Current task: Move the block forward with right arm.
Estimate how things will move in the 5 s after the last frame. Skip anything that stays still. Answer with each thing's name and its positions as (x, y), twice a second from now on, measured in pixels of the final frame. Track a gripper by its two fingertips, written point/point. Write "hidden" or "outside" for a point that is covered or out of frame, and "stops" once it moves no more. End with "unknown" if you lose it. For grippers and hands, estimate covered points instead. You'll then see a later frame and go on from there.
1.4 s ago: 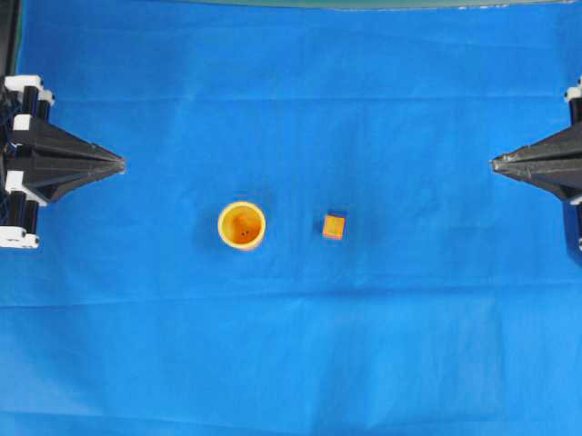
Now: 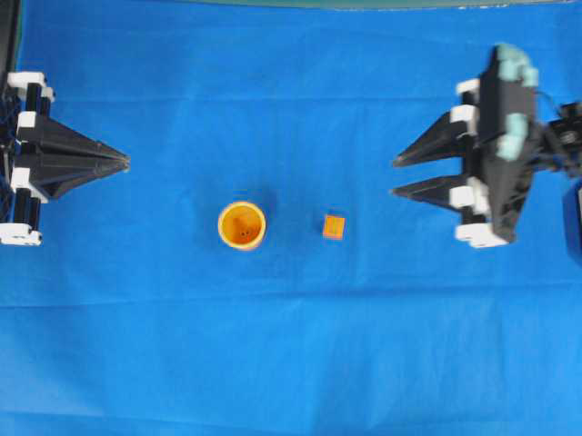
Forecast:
small orange block: (334, 227) (334, 227) (334, 227) (334, 227) (334, 227) (334, 227) (339, 223) (369, 217) (391, 275) (409, 335) (408, 397)
right gripper: (393, 163)/(390, 192) (368, 173)/(365, 208) (348, 182)/(346, 224) (340, 199)/(336, 236) (333, 207)/(330, 239) (328, 214)/(326, 239) (335, 212)/(332, 235) (364, 204)/(362, 230) (386, 261)/(389, 291) (405, 320)/(412, 354) (402, 381)/(411, 414)

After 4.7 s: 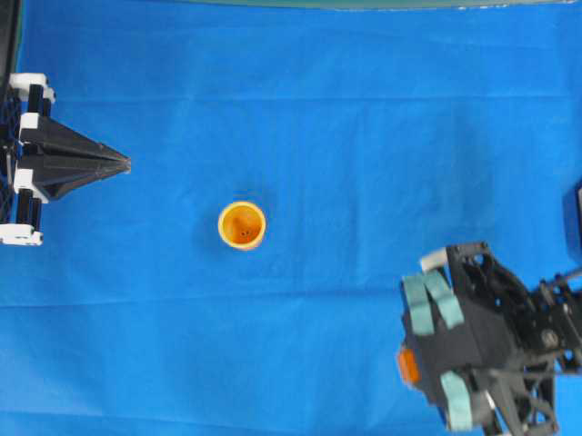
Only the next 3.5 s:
small orange block: (413, 364) (406, 419) hidden hidden hidden hidden hidden hidden
right gripper: (406, 349)/(415, 382) (398, 402)/(408, 434) outside outside outside outside outside outside

